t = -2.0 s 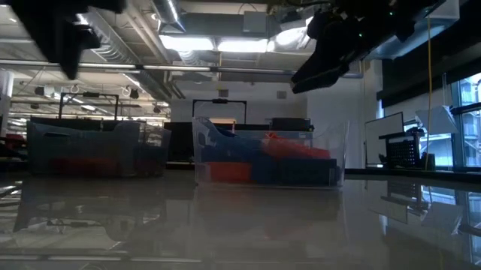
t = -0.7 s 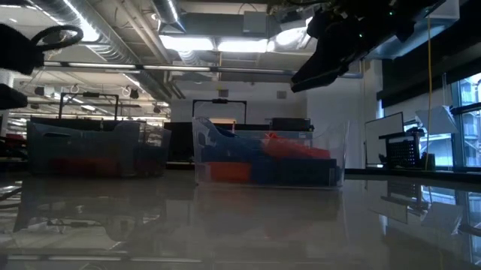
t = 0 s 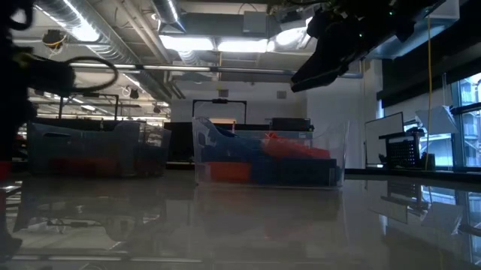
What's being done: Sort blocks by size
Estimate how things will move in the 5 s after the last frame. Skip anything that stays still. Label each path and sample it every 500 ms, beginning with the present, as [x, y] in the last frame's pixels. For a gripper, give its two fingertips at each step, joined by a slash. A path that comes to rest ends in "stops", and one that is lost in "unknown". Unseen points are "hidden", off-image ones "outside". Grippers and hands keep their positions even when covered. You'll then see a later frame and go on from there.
red block: [3, 172] [8, 173] [8, 173] [7, 172] [8, 170] [76, 112] [193, 41] [243, 72] [271, 114] [292, 139] [292, 139]
robot's left gripper: outside [39, 127]/[7, 116] [33, 137]/outside [13, 161]/outside [1, 188]/outside [77, 134]/[49, 136] [209, 24]/[203, 24] [260, 81]/[261, 80] [265, 97]/[269, 96] [218, 44]/[216, 32] [125, 75]/[115, 58]

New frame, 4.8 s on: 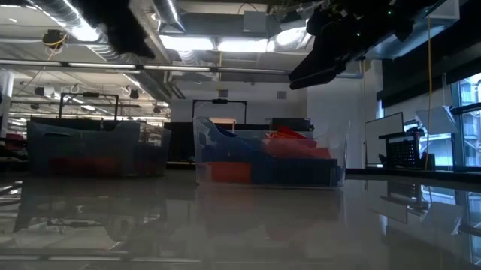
red block: hidden hidden hidden hidden hidden hidden [112, 42] [208, 61] [245, 101] [256, 124] [259, 129]
robot's left gripper: [157, 56]/[150, 38] [28, 96]/[7, 75] outside outside outside outside [132, 47]/[124, 44] [224, 60]/[225, 58] [256, 100]/[258, 98] [257, 112]/[262, 111] [220, 62]/[218, 51]

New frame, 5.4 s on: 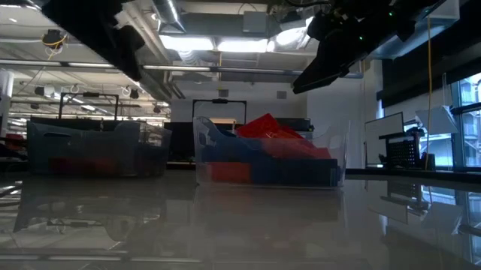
red block: hidden hidden hidden hidden hidden hidden hidden [73, 49] [132, 45] [200, 72] [233, 100]
robot's left gripper: [142, 79]/[125, 66] [146, 54]/[116, 41] outside outside outside outside outside [61, 74]/[46, 74] [144, 52]/[139, 46] [209, 79]/[210, 75] [239, 114]/[243, 113]

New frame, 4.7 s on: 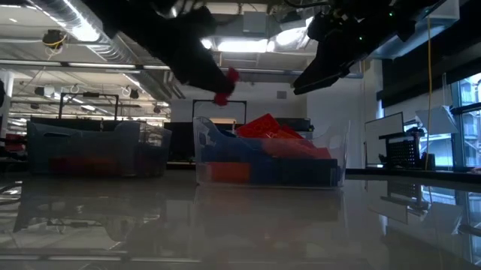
red block: [226, 86] [238, 110] [234, 119] [233, 119] [232, 121] [232, 121] hidden hidden hidden hidden hidden
robot's left gripper: [229, 91]/[232, 89] [242, 117]/[245, 115] [234, 126]/[236, 126] [235, 124]/[237, 124] [234, 120]/[238, 118] [225, 84]/[232, 80] [228, 121]/[233, 123] [217, 64]/[217, 58] [91, 65]/[49, 45] outside outside

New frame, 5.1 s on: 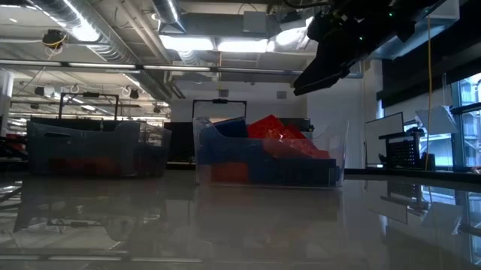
red block: hidden hidden [51, 30] [168, 57] [266, 88] [284, 127] [280, 129] stops
robot's left gripper: outside outside [60, 49]/[43, 41] [218, 52]/[217, 48] [273, 91]/[276, 89] [271, 98]/[277, 95] [191, 31]/[191, 26] [139, 32]/[139, 31] [128, 42]/[128, 42] [123, 47]/[123, 46] [121, 51]/[120, 51]
robot's right gripper: [295, 87]/[295, 94] [295, 86]/[296, 94] [294, 86]/[295, 94] [294, 85]/[295, 94] [294, 86]/[295, 94] [294, 85]/[295, 93] [307, 41]/[306, 53] [320, 44]/[319, 46] [332, 53]/[332, 53] [354, 60]/[354, 60] [365, 71]/[365, 72]

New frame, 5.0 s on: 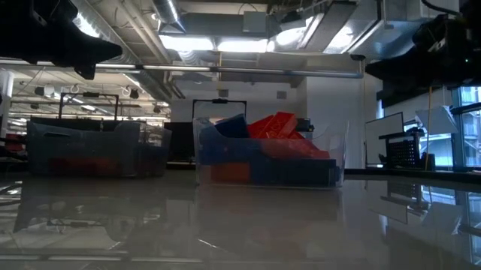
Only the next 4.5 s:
robot's left gripper: [121, 51]/[120, 51] [122, 63]/[122, 62] [123, 61]/[123, 61] [124, 62]/[124, 62] [127, 66]/[127, 65] stops
robot's right gripper: [365, 71]/[365, 72] [368, 72]/[367, 73] [366, 78]/[366, 79] [368, 97]/[368, 97] stops

